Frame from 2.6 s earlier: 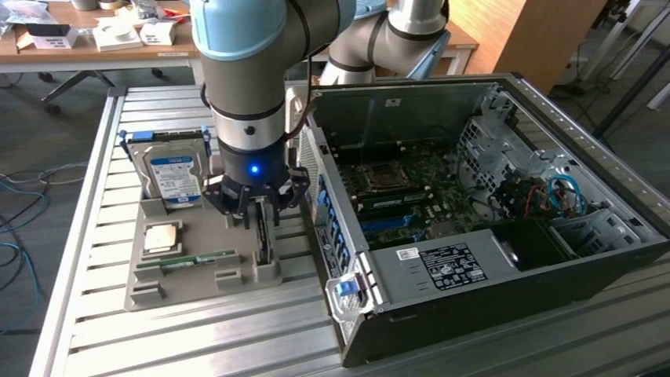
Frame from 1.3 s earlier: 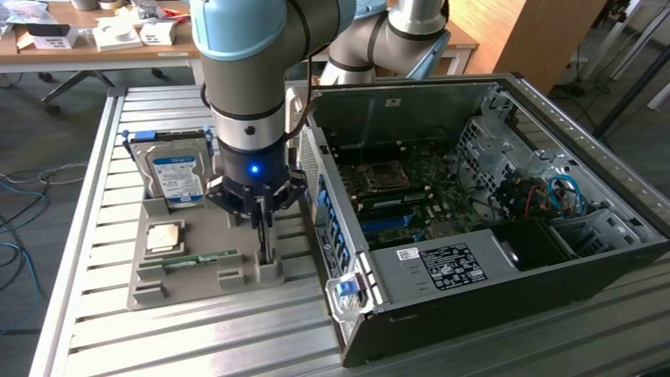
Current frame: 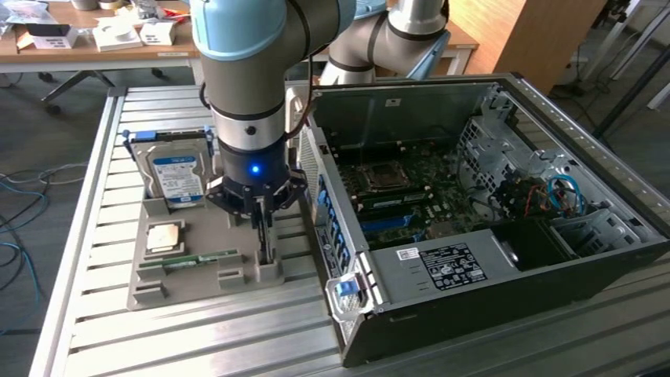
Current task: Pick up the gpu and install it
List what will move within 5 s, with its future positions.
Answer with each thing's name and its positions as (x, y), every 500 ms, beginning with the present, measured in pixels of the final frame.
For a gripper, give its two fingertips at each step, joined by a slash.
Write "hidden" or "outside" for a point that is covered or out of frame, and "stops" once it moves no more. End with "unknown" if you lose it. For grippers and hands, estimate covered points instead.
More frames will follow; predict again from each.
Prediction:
graphics card: (264, 228) (264, 228) (263, 227) (263, 224) (262, 219) (262, 214) (262, 209) (262, 204) (261, 197) (260, 190) (260, 184)
black two-finger gripper: (255, 228)/(270, 226) (255, 228)/(270, 226) (255, 227)/(270, 225) (254, 224)/(270, 222) (254, 219)/(270, 217) (253, 214)/(270, 212) (253, 209)/(269, 207) (252, 204)/(269, 201) (252, 197)/(268, 195) (251, 190)/(268, 188) (250, 183)/(268, 181)

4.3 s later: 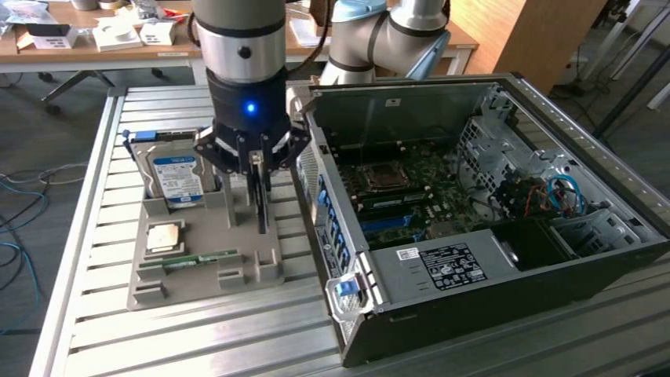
graphics card: (261, 193) (260, 186) (259, 179) (258, 172) (258, 166) (257, 158) (256, 150) (256, 143) (255, 135) (255, 128) (254, 124)
black two-finger gripper: (251, 193)/(268, 191) (251, 185)/(268, 183) (250, 178)/(268, 176) (249, 171)/(267, 169) (248, 164)/(267, 162) (248, 157)/(266, 155) (247, 149)/(266, 147) (247, 143)/(266, 140) (246, 135)/(266, 133) (245, 129)/(265, 127) (245, 125)/(265, 123)

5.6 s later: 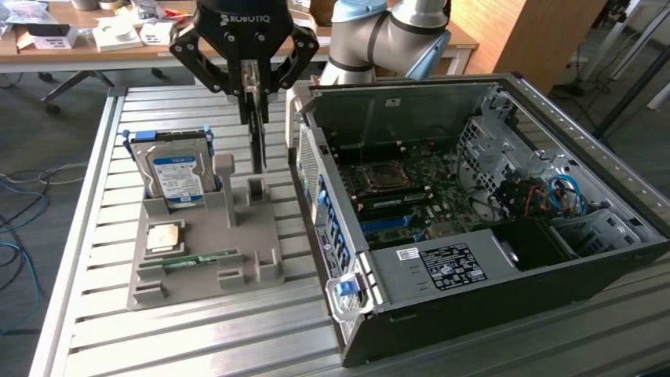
graphics card: (254, 124) (256, 124) (262, 123) (269, 122) (276, 121) (288, 120) (298, 120) (311, 119) (324, 118) (337, 118) (350, 116)
black two-finger gripper: (245, 125)/(265, 123) (247, 125)/(267, 123) (252, 124)/(273, 122) (259, 123)/(280, 121) (266, 123)/(287, 120) (278, 121)/(298, 119) (289, 121)/(309, 118) (301, 119)/(321, 118) (315, 118)/(334, 117) (327, 118)/(347, 117) (340, 117)/(360, 115)

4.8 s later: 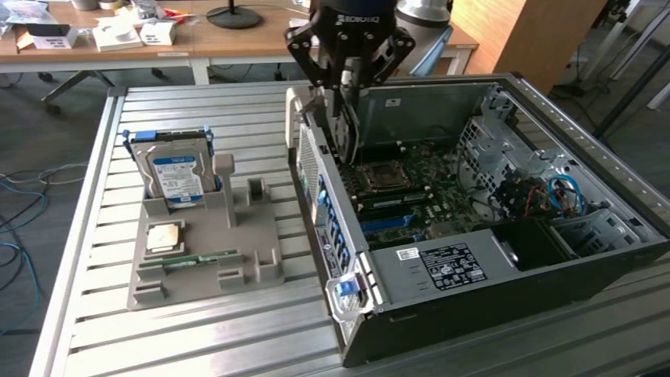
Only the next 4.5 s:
graphics card: (344, 117) (356, 116) (368, 115) (379, 114) (391, 114) (402, 113) (413, 112) (425, 111) (435, 111) (443, 110)
black two-finger gripper: (335, 117)/(355, 116) (347, 117)/(367, 115) (359, 116)/(378, 114) (371, 115)/(390, 113) (383, 114)/(402, 113) (395, 113)/(413, 112) (408, 112)/(425, 111) (420, 111)/(437, 110) (431, 111)/(447, 110) (439, 110)/(456, 109)

